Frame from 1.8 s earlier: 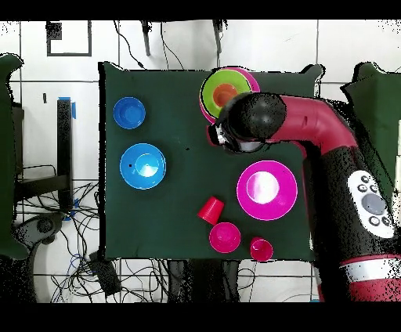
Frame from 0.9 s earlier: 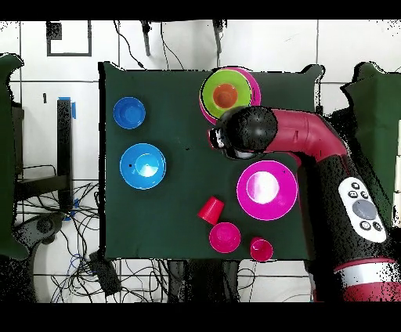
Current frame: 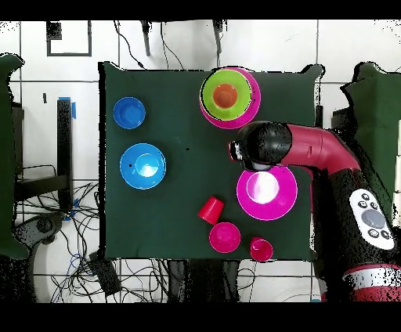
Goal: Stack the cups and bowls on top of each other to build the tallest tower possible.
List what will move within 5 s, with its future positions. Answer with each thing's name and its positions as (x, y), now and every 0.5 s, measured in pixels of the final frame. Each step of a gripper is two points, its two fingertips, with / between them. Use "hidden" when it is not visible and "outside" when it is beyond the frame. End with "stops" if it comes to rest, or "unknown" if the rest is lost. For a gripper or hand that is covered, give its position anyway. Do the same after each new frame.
gripper: (238, 152)/(251, 150) (236, 155)/(248, 152) (237, 159)/(249, 157) (239, 166)/(251, 164) (242, 168)/(254, 167) (247, 171)/(258, 170) (249, 168)/(261, 167) (247, 164)/(259, 163) (246, 164)/(258, 164) (246, 168)/(258, 168) (249, 168)/(261, 169)

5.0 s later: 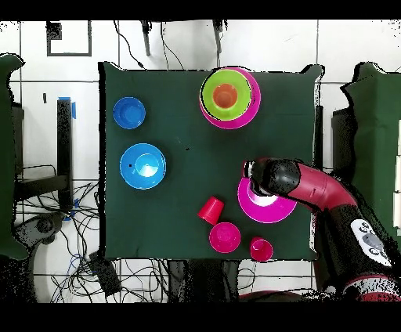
large pink bowl: (268, 193) (268, 193) (268, 193) (268, 193) (268, 193) (270, 193) (272, 193) (273, 193) (280, 193) (297, 190) (308, 187)
gripper: (249, 168)/(261, 169) (246, 170)/(258, 171) (235, 175)/(247, 176) (230, 186)/(241, 187) (236, 192)/(248, 193) (236, 194)/(246, 194) (241, 192)/(245, 193) (242, 192)/(245, 192) (254, 188)/(254, 188) (274, 188)/(274, 188) (288, 176)/(288, 176)

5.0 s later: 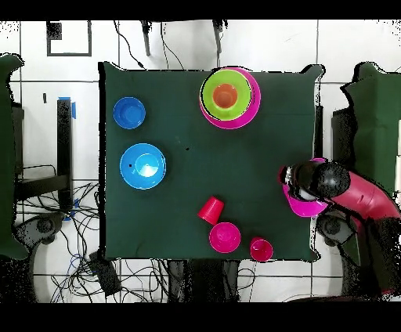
large pink bowl: (308, 187) (311, 181) (313, 179) (313, 180) (316, 181) (323, 182) hidden hidden hidden hidden hidden
gripper: (290, 174)/(290, 174) (290, 164)/(301, 166) (284, 160)/(295, 162) (285, 158)/(296, 160) (304, 153)/(316, 153) (319, 149)/(331, 148) (323, 146)/(336, 145) (313, 150)/(325, 150) (295, 160)/(307, 159) (286, 160)/(298, 159) (272, 163)/(284, 161)

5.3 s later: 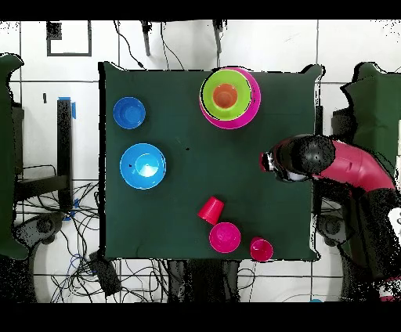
gripper: (265, 163)/(277, 161) (240, 163)/(253, 160) (218, 163)/(230, 162) (201, 166)/(214, 166) (185, 166)/(197, 166) (171, 159)/(182, 160) (160, 152)/(171, 153) (154, 143)/(165, 145) (151, 133)/(162, 135) (151, 114)/(162, 117) (143, 103)/(154, 106)

